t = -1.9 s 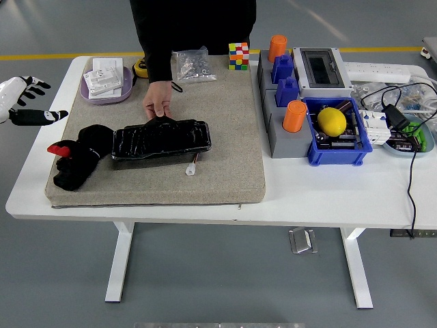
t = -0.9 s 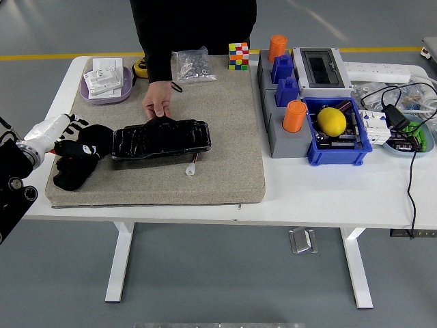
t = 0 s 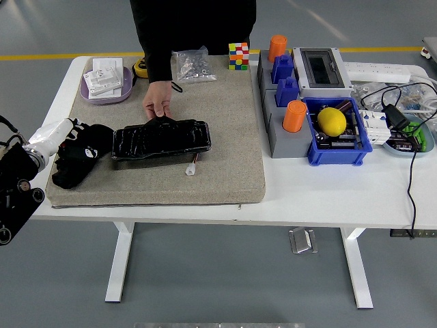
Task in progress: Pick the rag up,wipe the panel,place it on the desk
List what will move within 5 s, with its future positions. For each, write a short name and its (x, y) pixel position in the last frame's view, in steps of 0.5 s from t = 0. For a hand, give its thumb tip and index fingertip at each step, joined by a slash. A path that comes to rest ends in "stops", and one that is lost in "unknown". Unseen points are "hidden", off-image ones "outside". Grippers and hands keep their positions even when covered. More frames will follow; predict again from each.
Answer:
black rag with red tag: (81, 155) (81, 155) (81, 156) (81, 156) (81, 156) (80, 155) (75, 151) (74, 135) (91, 136) (108, 139) (125, 139)
white and black robot hand: (98, 154)/(92, 130) (96, 155)/(89, 131) (93, 157)/(88, 132) (93, 157)/(87, 133) (93, 156)/(87, 133) (92, 155)/(86, 131) (86, 150)/(81, 127) (85, 135)/(78, 110) (102, 136)/(97, 110) (118, 139)/(115, 113) (135, 140)/(133, 114)

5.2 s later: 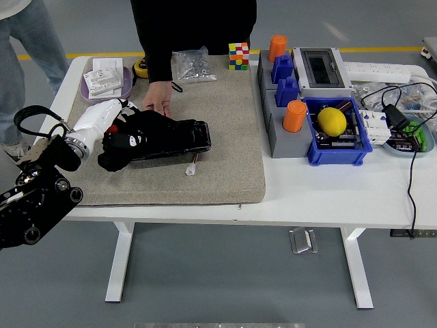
black rag with red tag: (131, 139) (147, 139) (163, 141) (175, 143) (183, 146) (177, 146) (160, 143) (141, 140) (125, 139) (111, 138) (109, 137)
white and black robot hand: (141, 139)/(141, 113) (157, 139)/(158, 113) (173, 143)/(175, 116) (188, 146)/(190, 120) (195, 150)/(199, 123) (186, 150)/(189, 122) (170, 147)/(172, 119) (150, 143)/(150, 116) (131, 142)/(129, 115) (114, 142)/(111, 115) (112, 141)/(110, 115)

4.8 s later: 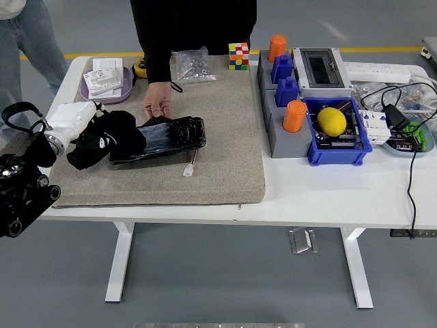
black rag with red tag: (107, 137) (111, 137) (127, 138) (145, 139) (163, 141) (176, 145) (184, 146) (180, 143) (163, 138) (148, 136) (132, 134)
white and black robot hand: (110, 141)/(108, 115) (115, 141)/(114, 114) (134, 141)/(133, 114) (154, 143)/(155, 116) (169, 146)/(171, 119) (183, 151)/(188, 123) (191, 152)/(198, 125) (187, 148)/(193, 122) (171, 142)/(174, 115) (156, 139)/(159, 112) (139, 136)/(140, 110)

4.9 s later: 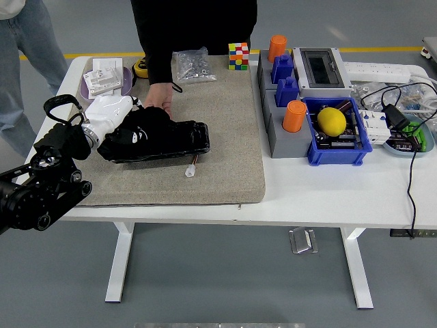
black rag with red tag: (135, 134) (121, 134) (113, 133) (122, 134) (137, 134) (154, 136) (168, 138) (180, 140) (182, 141) (171, 139) (159, 137)
white and black robot hand: (142, 136)/(143, 110) (127, 136)/(127, 110) (119, 135)/(119, 109) (128, 135)/(129, 110) (143, 136)/(145, 111) (160, 139)/(163, 113) (175, 142)/(180, 116) (188, 145)/(195, 119) (189, 146)/(197, 120) (177, 143)/(183, 117) (165, 141)/(170, 115)

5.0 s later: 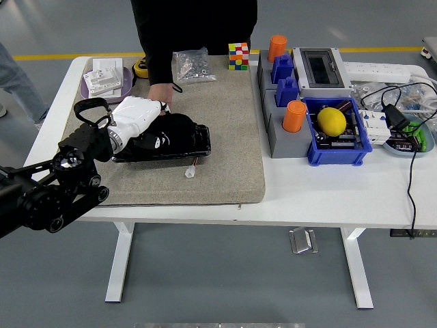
black rag with red tag: (159, 137) (145, 138) (134, 138) (124, 137) (113, 137) (92, 138) (73, 139) (71, 144) (72, 150) (73, 154) (74, 156)
white and black robot hand: (165, 141)/(170, 115) (150, 141)/(154, 115) (137, 141)/(141, 115) (126, 141)/(129, 115) (115, 141)/(117, 115) (98, 142)/(99, 115) (82, 142)/(80, 116) (81, 147)/(78, 122) (83, 152)/(79, 127) (85, 157)/(79, 133) (88, 160)/(81, 136)

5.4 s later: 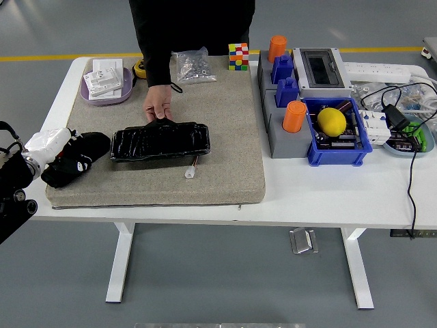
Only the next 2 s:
white and black robot hand: (87, 166)/(82, 139) (85, 163)/(80, 133) (86, 161)/(81, 129) (87, 153)/(85, 122) (90, 130)/(84, 98)
human hand on the right: outside outside (268, 18)/(272, 20) outside (254, 29)/(253, 32)

